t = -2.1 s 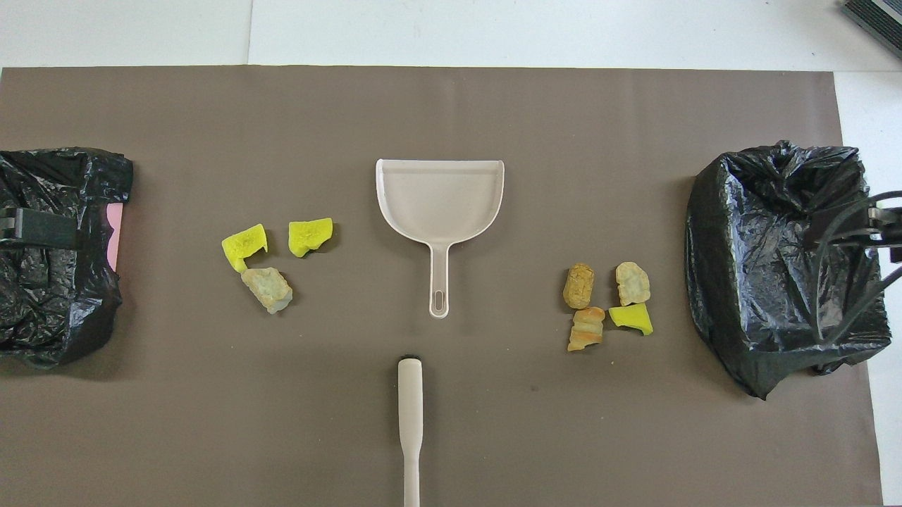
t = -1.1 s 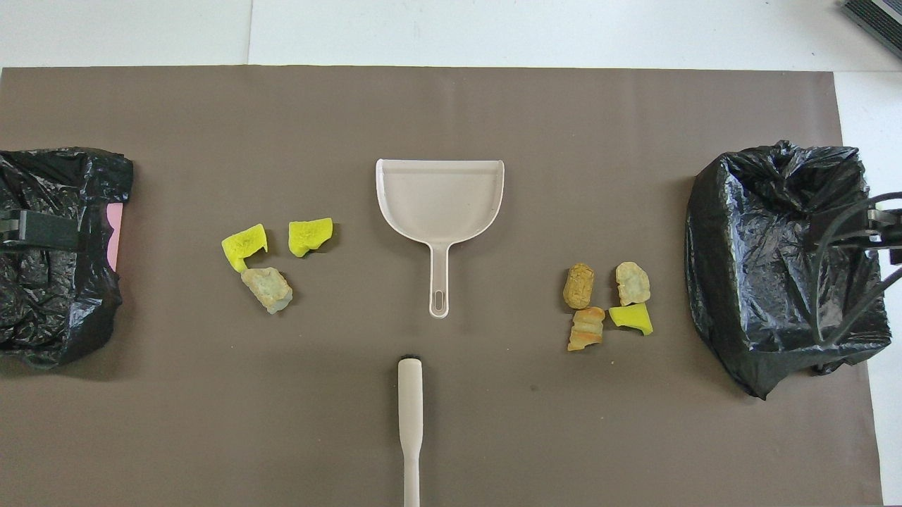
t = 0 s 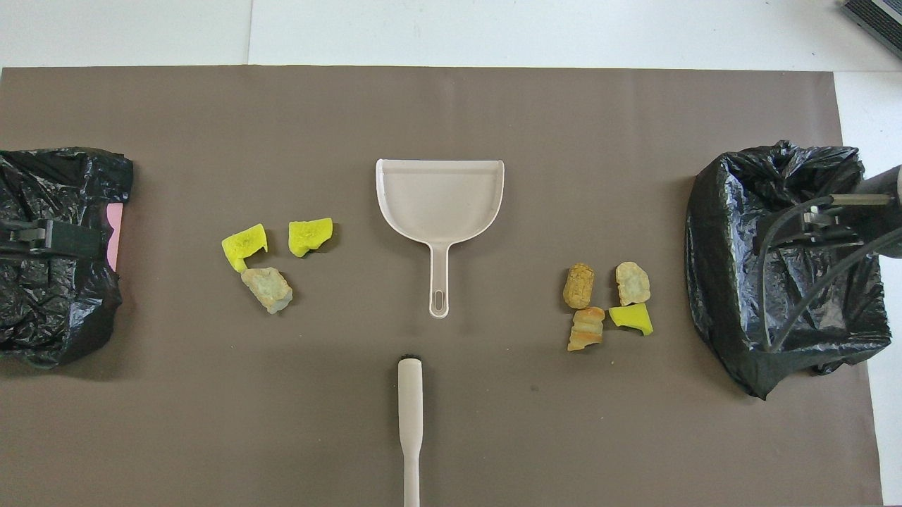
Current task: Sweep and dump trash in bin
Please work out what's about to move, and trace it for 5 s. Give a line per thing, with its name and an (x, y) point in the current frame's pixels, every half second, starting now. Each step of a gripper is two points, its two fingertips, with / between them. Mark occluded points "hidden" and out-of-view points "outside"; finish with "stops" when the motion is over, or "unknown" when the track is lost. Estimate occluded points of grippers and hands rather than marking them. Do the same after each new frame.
beige dustpan: (440, 214) (440, 214) (440, 214) (440, 214) (440, 214) (440, 214) (440, 214) (442, 213) (459, 194) (464, 210) (459, 236)
beige hand brush: (410, 438) (410, 438) (410, 438) (410, 438) (410, 438) (410, 438) (395, 434) (329, 406) (248, 361) (177, 271) (172, 244)
robot's left gripper: (98, 252)/(18, 255) (206, 343)/(131, 340) (324, 414)/(254, 411) (413, 475)/(351, 474) (439, 487)/(384, 486) (433, 484)/(390, 483) (402, 490)/(387, 488) (331, 456)/(314, 456) (217, 380)/(199, 382) (169, 301)/(152, 303) (205, 289)/(190, 291)
robot's right gripper: (836, 248)/(758, 245) (744, 220)/(676, 217) (614, 221)/(553, 224) (523, 237)/(467, 238) (460, 264)/(408, 263) (452, 272)/(425, 271) (451, 271)/(426, 271) (453, 274)/(436, 274) (518, 250)/(502, 257) (527, 253)/(515, 265) (530, 270)/(525, 287)

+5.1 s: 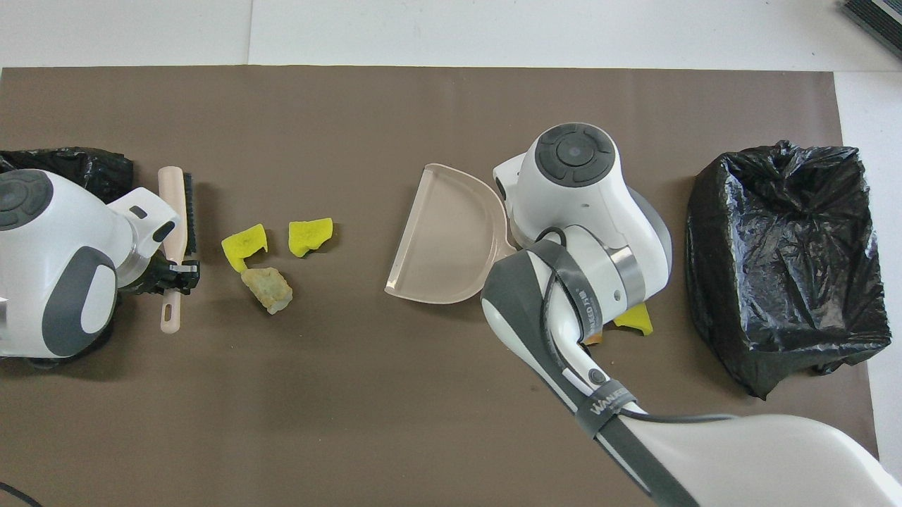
beige dustpan: (458, 239) (462, 288) (459, 288) (454, 284) (455, 286) (463, 298) (449, 321) (434, 320) (432, 316) (451, 292) (497, 270)
beige hand brush: (173, 244) (257, 250) (325, 274) (389, 305) (275, 324) (246, 346) (295, 345) (348, 348) (379, 355) (340, 340) (365, 364)
notched yellow sponge piece: (244, 245) (288, 261) hidden hidden (341, 308) (342, 308) (353, 313) (386, 341) (411, 346) (420, 324) (466, 306)
yellow sponge chunk: (310, 235) (315, 241) (372, 269) (440, 310) (433, 315) (443, 326) (434, 351) (425, 353) (445, 345) (465, 323) (516, 303)
large pale pastry piece: (268, 289) (276, 293) hidden hidden (286, 292) (289, 291) (323, 283) (382, 286) (427, 299) (452, 275) (497, 252)
robot's left gripper: (214, 290)/(199, 291) (269, 293)/(255, 293) (347, 317)/(333, 315) (394, 348)/(380, 347) (275, 368)/(259, 371) (260, 386)/(245, 390) (302, 383)/(287, 384) (351, 391)/(337, 388) (391, 400)/(377, 399) (344, 374)/(328, 375) (374, 410)/(358, 412)
robot's right gripper: (531, 276)/(527, 294) (532, 298)/(528, 315) (526, 295)/(522, 312) (524, 293)/(520, 310) (525, 291)/(521, 308) (534, 300)/(532, 317) (525, 313)/(524, 331) (507, 312)/(506, 330) (504, 307)/(504, 325) (529, 279)/(529, 298) (585, 250)/(588, 269)

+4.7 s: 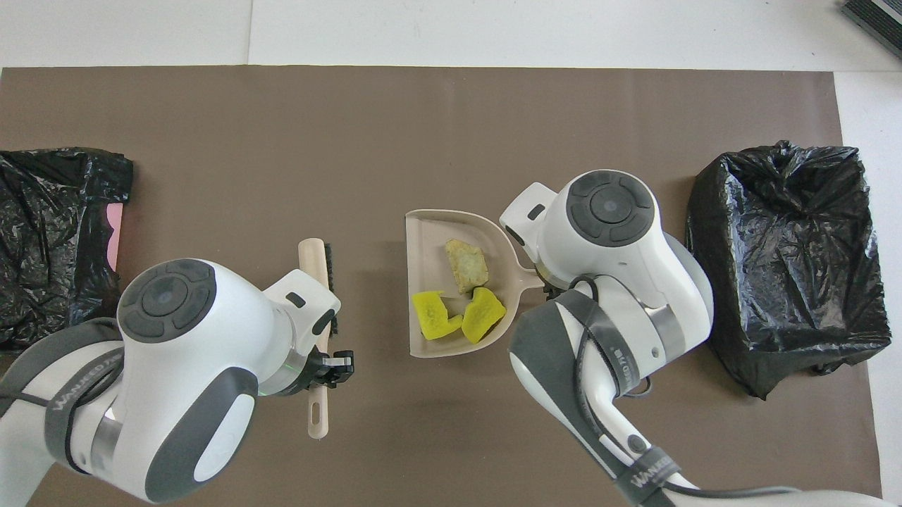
beige dustpan: (464, 283) (517, 264) (569, 252) (686, 253) (811, 249) (856, 251) (875, 258) (901, 251) (862, 251) (801, 223) (699, 187)
beige hand brush: (317, 331) (389, 381) (418, 400) (431, 408) stops
notched yellow sponge piece: (434, 315) (486, 300) (536, 290) (656, 290) (784, 284) (810, 286) (799, 308) (803, 313) hidden (803, 313) hidden
yellow sponge chunk: (482, 314) (537, 297) (588, 287) (706, 287) (839, 279) (865, 283) (800, 306) (778, 310) stops
large pale pastry piece: (467, 265) (515, 245) (564, 234) (678, 234) (807, 231) (823, 237) (767, 263) (760, 266) (760, 266) hidden (760, 266)
robot's left gripper: (332, 378)/(315, 380) (409, 433)/(393, 435) (441, 454)/(426, 455) (445, 456)/(431, 457) (455, 444)/(417, 448) (395, 363)/(344, 379) (317, 323)/(267, 339) (242, 309)/(189, 321) (159, 295)/(96, 301) (92, 281)/(13, 286) (76, 266)/outside
robot's right gripper: (550, 268)/(551, 286) (611, 237)/(615, 257) (719, 217)/(726, 237) (844, 218)/(853, 238) outside outside outside outside outside outside (787, 219)/(776, 238)

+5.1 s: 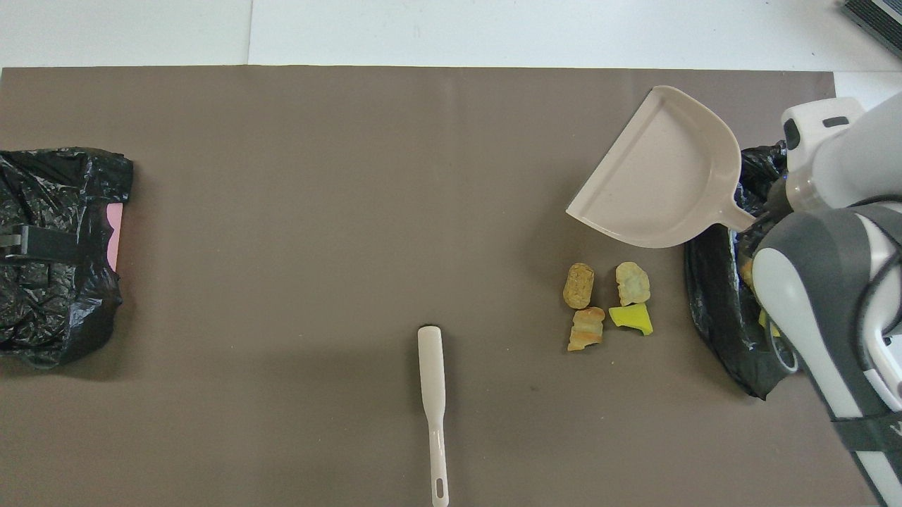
beige dustpan: (668, 177) (611, 162) (533, 150) (490, 148) (458, 161) (437, 172) stops
robot's left gripper: (75, 254)/outside (92, 251)/(12, 255) (124, 258)/(46, 259) (99, 251)/(16, 251) (92, 252)/(8, 253) (95, 252)/(11, 253) (94, 252)/(11, 253) (94, 252)/(11, 253) (95, 250)/(12, 251) (97, 242)/(15, 243) (123, 202)/(44, 207)
robot's right gripper: (754, 220)/(742, 237) (638, 219)/(622, 230) (564, 221)/(547, 227) (501, 221)/(483, 222) (453, 235)/(436, 234) (454, 232)/(418, 229) (466, 227)/(414, 222) (545, 216)/(486, 214) (619, 198)/(559, 192) (642, 232)/(581, 231) (564, 325)/(504, 323)

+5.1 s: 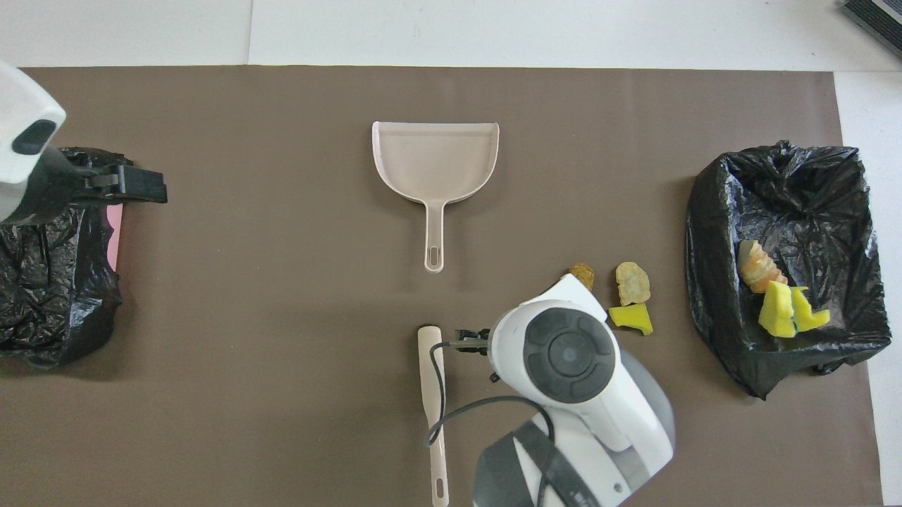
beige dustpan: (435, 176) (435, 176) (435, 176) (435, 176) (435, 176) (434, 175) (419, 168) (401, 200) (384, 233) (395, 280) (397, 301)
beige hand brush: (434, 408) (434, 408) (434, 408) (434, 408) (434, 408) (435, 409) (447, 409) (523, 365) (600, 322) (654, 298) (695, 287)
robot's left gripper: (160, 192)/(83, 198) (317, 211)/(252, 214) (385, 221)/(325, 224) (428, 213)/(374, 218) (466, 232)/(414, 235) (452, 235)/(423, 237) (413, 233)/(396, 231) (341, 221)/(325, 213) (300, 249)/(289, 235) (314, 317)/(308, 301) (318, 340)/(312, 323)
robot's right gripper: (535, 344)/(476, 340) (470, 398)/(414, 396) (454, 407)/(400, 405) (462, 426)/(410, 424) (458, 437)/(416, 433) (449, 439)/(424, 437) (453, 444)/(438, 444) (527, 420)/(510, 419) (608, 360)/(591, 359) (666, 325)/(649, 325) (711, 309)/(694, 309)

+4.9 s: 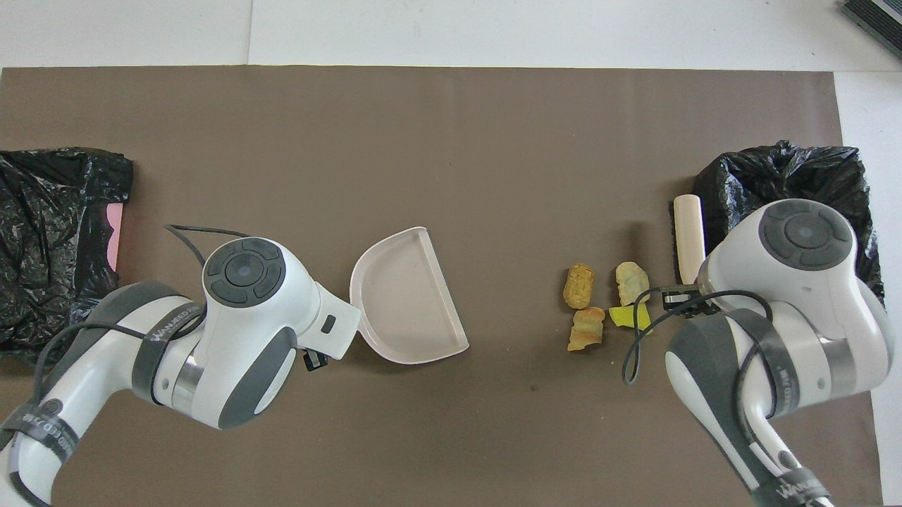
beige hand brush: (693, 287) (703, 285) (698, 283) (679, 324) (615, 337) (523, 325) (443, 326) (431, 321) (499, 293) (580, 339) (619, 379)
brown oval nugget: (578, 286) (578, 286) (578, 286) (578, 286) (550, 286) (467, 272) (392, 272) (383, 277) (391, 284) stops
small pale pastry piece: (633, 283) (633, 283) (633, 283) (633, 283) (581, 281) (492, 269) (417, 274) (409, 283) (418, 297) stops
orange striped pastry piece: (586, 328) (586, 328) (586, 328) (586, 328) (571, 336) hidden hidden hidden hidden (544, 346) (544, 346)
yellow sponge wedge: (631, 318) (631, 318) (631, 318) (631, 318) (583, 315) (494, 303) (414, 307) (389, 317) (400, 332) stops
robot's right gripper: (706, 310)/(689, 310) (716, 303)/(700, 305) (703, 308)/(687, 310) (692, 356)/(677, 358) (631, 366)/(616, 366) (537, 346)/(523, 348) (458, 359)/(444, 361) (431, 356)/(416, 357) (519, 322)/(503, 324) (600, 368)/(584, 369) (633, 414)/(617, 414)

